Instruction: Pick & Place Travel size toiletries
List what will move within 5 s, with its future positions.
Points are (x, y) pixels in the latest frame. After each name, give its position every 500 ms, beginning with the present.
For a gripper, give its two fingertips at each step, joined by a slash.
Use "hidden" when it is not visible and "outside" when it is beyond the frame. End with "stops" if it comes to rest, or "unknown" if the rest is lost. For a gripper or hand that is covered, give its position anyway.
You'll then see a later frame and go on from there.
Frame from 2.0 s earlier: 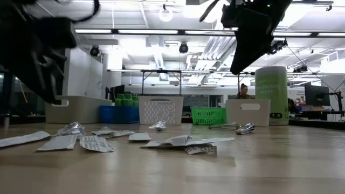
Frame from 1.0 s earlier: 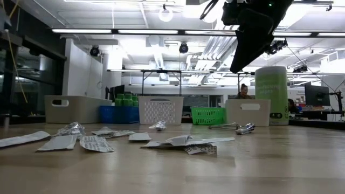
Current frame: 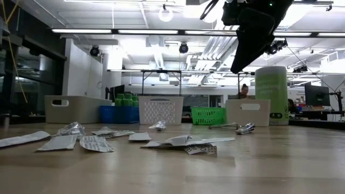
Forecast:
small square white packet: hidden hidden hidden (36, 113) (130, 88) (147, 83) (149, 81) (153, 77) (167, 78) (223, 74) hidden
long crinkled white packet: (20, 140) (20, 140) (20, 140) (30, 142) stops
robot's left gripper: outside outside outside (28, 113)/(28, 113) (123, 87)/(123, 87) (140, 83)/(140, 83) (144, 79)/(144, 79) (146, 76)/(146, 76) (138, 69)/(136, 70) (115, 79)/(114, 80) (115, 79)/(114, 80)
robot's right gripper: (233, 72)/(235, 73) (233, 72)/(235, 73) (234, 72)/(235, 73) (210, 53)/(210, 60) (175, 64)/(176, 67) (149, 75)/(157, 76) (146, 79)/(152, 81) (150, 83)/(150, 83) (161, 83)/(161, 83) (224, 79)/(224, 79) (245, 98)/(245, 98)

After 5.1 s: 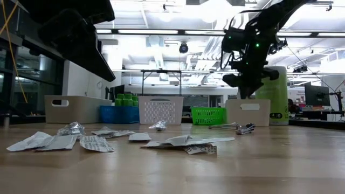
robot's left gripper: (114, 80)/(113, 80) (114, 80)/(112, 80) (113, 81)/(111, 80) (113, 81)/(111, 80) (113, 80)/(112, 80) (113, 81)/(111, 81) (112, 81)/(111, 81) (112, 81)/(111, 81) (110, 83)/(109, 83) stops
robot's right gripper: (244, 99)/(246, 99) (240, 100)/(250, 97) (241, 86)/(252, 84) (238, 70)/(248, 71) (225, 52)/(232, 57) (217, 55)/(214, 63) (218, 73)/(225, 102) (227, 83)/(247, 118) (208, 108)/(236, 147) (194, 111)/(224, 146) (207, 134)/(226, 153)

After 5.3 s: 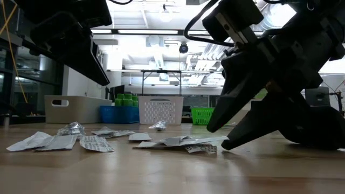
long flat white packet: (182, 142) (179, 142) (194, 130) (221, 101) (233, 78) (238, 73) (244, 90) hidden hidden hidden hidden
small folded white sachet: (174, 141) (168, 139) (171, 134) (181, 133) (176, 138) stops
sachet with black print: (198, 148) (198, 148) (199, 148) (202, 146) (204, 145) stops
robot's left gripper: (109, 84)/(107, 84) (108, 84)/(107, 85) (108, 84)/(107, 85) (108, 84)/(106, 85) (108, 84)/(106, 85) (108, 84)/(106, 85) (108, 85)/(106, 85) (107, 85)/(106, 85) (107, 86)/(106, 85) (101, 88)/(100, 90) (92, 110)/(92, 110)
robot's right gripper: (213, 139)/(225, 152) (218, 145)/(220, 148) (225, 127)/(225, 127) (250, 61)/(250, 61) (249, 55)/(249, 55) (247, 66)/(247, 66) (255, 85)/(255, 85) (250, 93)/(251, 93) (246, 94)/(256, 92) (239, 71)/(249, 72) (224, 42)/(231, 50)

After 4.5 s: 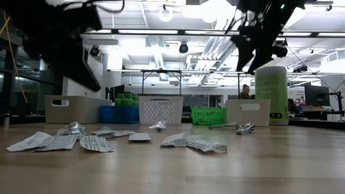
small creased white sachet: (105, 131) (105, 131) (105, 131) (105, 131) (104, 132) (108, 128) (118, 118) (128, 108) (137, 102) (147, 99) (157, 96)
robot's left gripper: (101, 88)/(100, 90) (92, 110)/(92, 110) (103, 111)/(105, 104) (100, 121)/(103, 122) (95, 135)/(99, 139) (82, 148)/(84, 152) (88, 137)/(88, 137) (123, 109)/(123, 109) (139, 103)/(139, 103) (152, 96)/(152, 96) (154, 95)/(154, 95)
robot's right gripper: (239, 71)/(249, 72) (224, 42)/(231, 50) (221, 43)/(226, 52) (221, 44)/(226, 52) (221, 44)/(226, 53) (221, 44)/(226, 53) (217, 48)/(222, 58) (165, 67)/(177, 83) (152, 95)/(166, 111) (148, 92)/(161, 108) (153, 98)/(157, 104)

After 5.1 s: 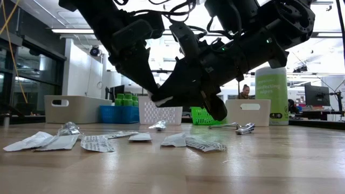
small creased white sachet: (159, 95) (161, 95) (167, 88) (196, 78) (230, 73) hidden hidden hidden hidden hidden hidden
robot's left gripper: (156, 93)/(156, 93) (156, 93)/(157, 93) (149, 82)/(152, 80) (125, 73)/(127, 74) (112, 84)/(114, 85) (107, 81)/(109, 82) (90, 74)/(91, 76) (76, 79)/(74, 79) (54, 103)/(47, 98) (53, 128)/(51, 127) (44, 142)/(41, 145)
robot's right gripper: (153, 100)/(156, 104) (154, 102)/(154, 102) (160, 99)/(160, 99) (195, 84)/(195, 84) (246, 85)/(246, 85) (249, 98)/(251, 98) (237, 89)/(247, 90) (224, 56)/(227, 63) (235, 51)/(231, 58) stops

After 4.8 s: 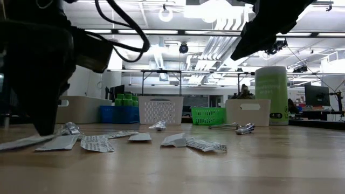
long crinkled white packet: (25, 142) (23, 142) (38, 135) (75, 107) (112, 79) (142, 57) (144, 58) (146, 59) (175, 70) (223, 88) hidden
robot's left gripper: (46, 136)/(44, 137) (25, 155)/(18, 162) (9, 159)/(8, 161) (45, 107)/(45, 107) (117, 67)/(117, 67) (135, 49)/(135, 49) (140, 44)/(140, 44) (140, 47)/(140, 48) (124, 40)/(128, 42) (105, 57)/(109, 60) (85, 57)/(88, 61)
robot's right gripper: (236, 51)/(232, 58) (236, 51)/(232, 58) (236, 51)/(232, 59) (225, 43)/(223, 53) (160, 54)/(168, 61) (146, 56)/(155, 63) (144, 51)/(152, 59) (147, 57)/(147, 57) (173, 62)/(173, 62) (237, 83)/(237, 83) (244, 98)/(249, 96)

